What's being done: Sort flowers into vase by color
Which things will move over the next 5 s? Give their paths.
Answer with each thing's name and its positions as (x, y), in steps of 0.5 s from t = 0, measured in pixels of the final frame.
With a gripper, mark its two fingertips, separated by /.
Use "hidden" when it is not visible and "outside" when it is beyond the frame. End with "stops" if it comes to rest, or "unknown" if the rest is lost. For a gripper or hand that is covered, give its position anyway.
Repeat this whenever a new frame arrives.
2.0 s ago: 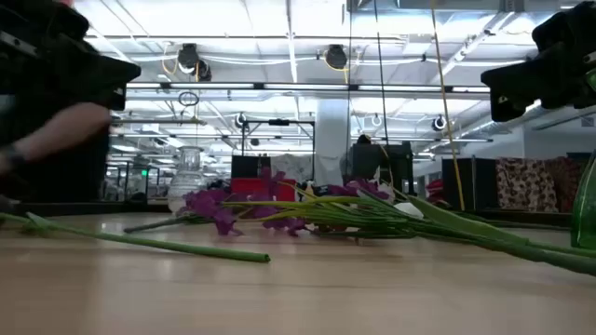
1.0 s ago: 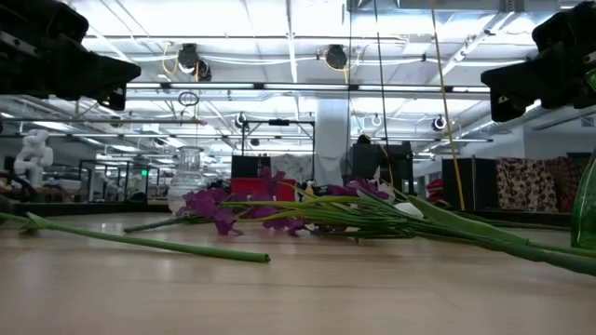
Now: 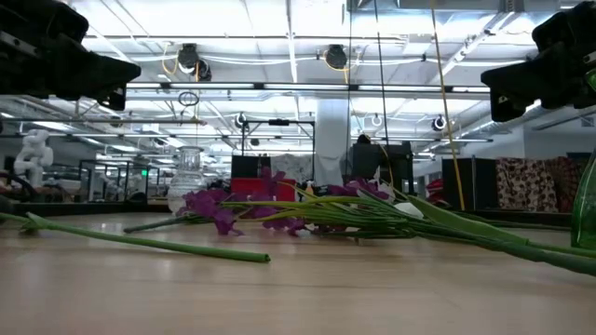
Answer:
robot's left gripper: (137, 75)/(135, 74) (137, 75)/(135, 74) (137, 75)/(135, 74) (137, 75)/(135, 74) (137, 75)/(135, 74) (137, 75)/(135, 74) (137, 75)/(135, 74) (138, 73)/(135, 71) (145, 73)/(143, 71) (146, 26)/(144, 24) outside
robot's right gripper: (483, 78)/(483, 78) (483, 78)/(483, 78) (483, 78)/(483, 78) (481, 77)/(481, 77) (482, 46)/(482, 46) outside outside outside (402, 36)/(402, 36) (403, 70)/(403, 70) (417, 88)/(417, 88)

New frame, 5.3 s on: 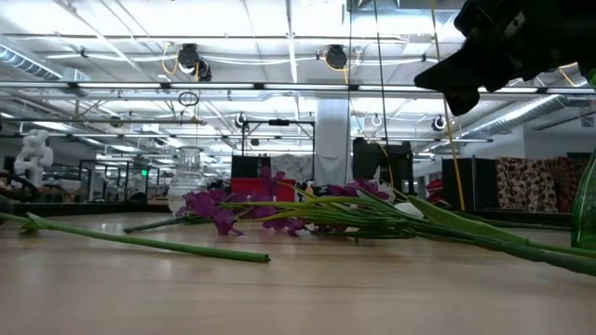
robot's left gripper: outside (214, 7)/(213, 3) (200, 55)/(199, 51) (173, 102)/(173, 100) (140, 109)/(140, 107) (187, 99)/(188, 98) (198, 102)/(199, 101) (202, 108)/(203, 107) (209, 130)/(211, 130) (215, 126)/(216, 125) (218, 123)/(220, 122)
robot's right gripper: (414, 82)/(414, 82) (412, 75)/(412, 75) (402, 79)/(402, 79) (399, 76)/(399, 76) (405, 125)/(405, 125) (448, 144)/(448, 144) (444, 180)/(447, 181) (442, 209)/(437, 201) (437, 211)/(431, 203) (436, 227)/(433, 216) (436, 229)/(436, 223)

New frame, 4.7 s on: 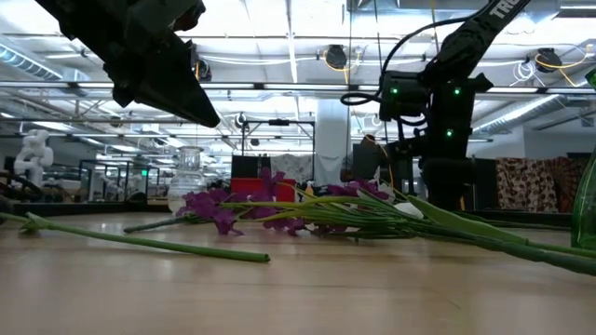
white flower bunch: (438, 207) (438, 207) (425, 194) (382, 96) (338, 9) (298, 8) (286, 11) (279, 15) (267, 20) (200, 46) (137, 102)
robot's left gripper: (217, 124)/(218, 123) (218, 123)/(220, 122) (222, 120)/(223, 118) (248, 97)/(251, 95) (279, 45)/(295, 15) (281, 23)/outside (285, 20)/outside (286, 12)/(293, 2) outside (202, 54)/(203, 53) (128, 121)/(129, 120)
robot's right gripper: (439, 235)/(436, 223) (436, 227)/(435, 224) (431, 218)/(431, 217) (370, 103)/(371, 104) outside outside outside outside outside outside/(275, 34) (264, 3)/(275, 50)

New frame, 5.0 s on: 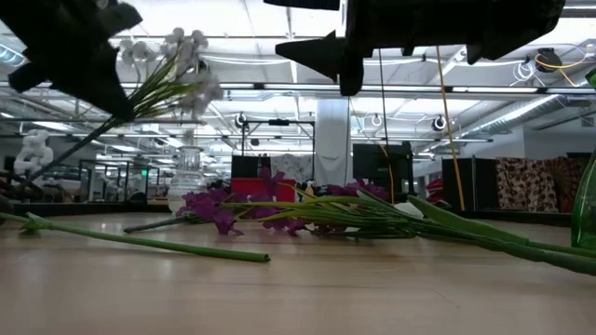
white flower bunch: (138, 100) (142, 111) (172, 125) (187, 167) (207, 193) (225, 164) (227, 163) (218, 183) (210, 202) stops
small purple flower bunch: (212, 212) (212, 212) (212, 212) (212, 212) (225, 212) (251, 213) (261, 213) stops
robot's left gripper: (130, 118)/(131, 118) (133, 126)/(134, 126) (178, 135)/(179, 135) (191, 178)/(192, 178) (215, 215)/(216, 215) (237, 183)/(237, 183) (190, 171)/(191, 171) (197, 187)/(198, 187) (193, 203)/(207, 203) (210, 171)/(227, 167) (174, 146)/(174, 135)
robot's right gripper: (264, 2)/(275, 49) (264, 7)/(275, 53) outside/(274, 49) outside/(276, 39) outside/(276, 42) outside/(276, 41) outside/(276, 40) outside/(276, 39) outside/(297, 37) (361, 99)/(368, 136) (352, 85)/(359, 121)

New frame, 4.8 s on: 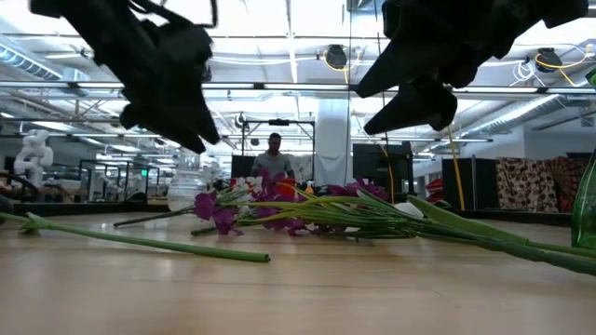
dark tulip with green stem: (98, 234) (98, 234) (98, 234) (98, 224) (123, 167) (175, 87) (188, 93) (202, 91) (272, 81) (342, 71) (397, 80)
robot's left gripper: (202, 151)/(215, 142) (127, 154)/(114, 147) (72, 230)/(45, 235) (62, 239)/(60, 240) (88, 156)/(87, 156) (170, 101)/(169, 101) (179, 102)/(179, 102) (181, 102)/(180, 102) (199, 92)/(195, 90) (230, 70)/(222, 67) (230, 52)/(237, 49)
robot's right gripper: (358, 96)/(365, 131) (339, 58)/(345, 100) (343, 50)/(347, 95) (343, 48)/(346, 93) outside/(338, 32) (284, 10)/(286, 47) (241, 82)/(254, 89) (257, 98)/(260, 99) (264, 102)/(264, 102) (339, 87)/(339, 87) (470, 49)/(470, 49)

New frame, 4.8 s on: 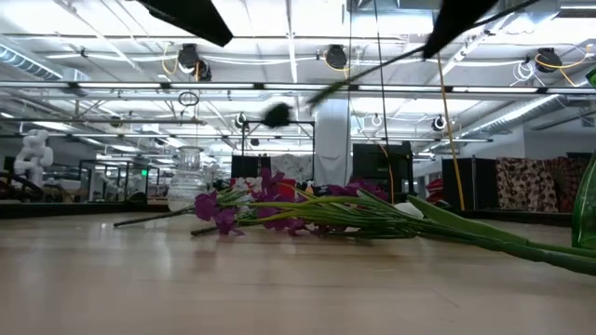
dark tulip with green stem: (384, 65) (417, 103) (450, 141) (470, 183) (465, 205) (452, 217) (442, 221) stops
purple flower bunch with long leaves: (368, 219) (368, 219) (368, 219) (368, 219) (368, 219) (369, 220) (372, 222) (372, 205) (352, 76) (352, 73) (361, 63)
robot's left gripper: (228, 44)/(232, 41) (259, 79)/(266, 78) (306, 111)/(313, 112) (293, 131)/(292, 135) (300, 144)/(295, 152) (315, 173)/(301, 191) (310, 220)/(300, 233) (294, 218)/(293, 218) (274, 107)/(272, 107) (270, 97)/(269, 97) (275, 97)/(274, 98)
robot's right gripper: (428, 57)/(428, 57) (515, 91)/(515, 91) (525, 128)/(525, 128) (508, 186)/(508, 186) (503, 214)/(503, 214) (505, 212)/(507, 217) (484, 141)/(487, 152) (428, 47)/(430, 65) outside/(362, 13) (346, 64)/(353, 83) (339, 89)/(342, 92)

